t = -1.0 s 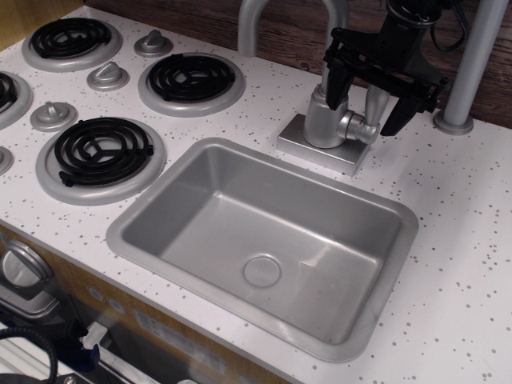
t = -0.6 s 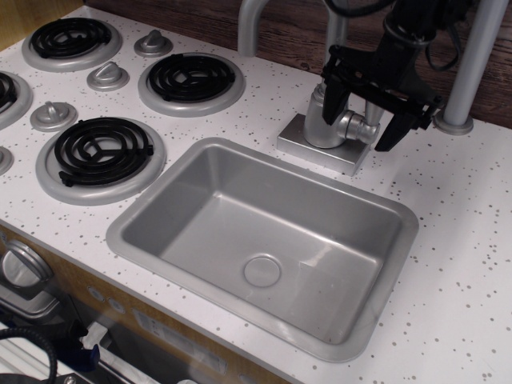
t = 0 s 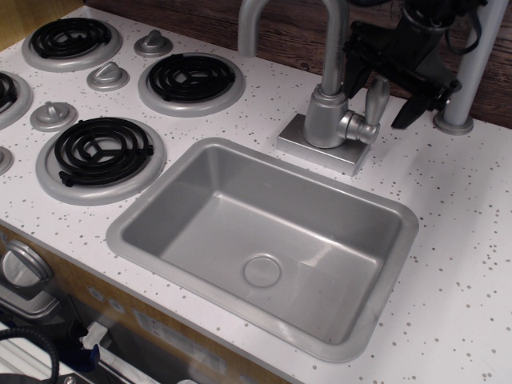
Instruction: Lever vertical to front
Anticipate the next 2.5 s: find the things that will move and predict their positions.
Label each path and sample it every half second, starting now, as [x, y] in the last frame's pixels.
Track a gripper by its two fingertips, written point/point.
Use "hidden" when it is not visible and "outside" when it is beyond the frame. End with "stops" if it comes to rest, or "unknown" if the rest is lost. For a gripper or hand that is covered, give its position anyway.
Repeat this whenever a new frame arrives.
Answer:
silver faucet lever: [373, 110] [373, 111] [372, 112] [366, 127] [358, 149] [358, 149]
black robot gripper: [347, 97]/[397, 126] [358, 91]/[396, 117] [362, 93]/[386, 107] [350, 119]/[377, 133] [338, 160]/[366, 169] [330, 161]/[380, 180]

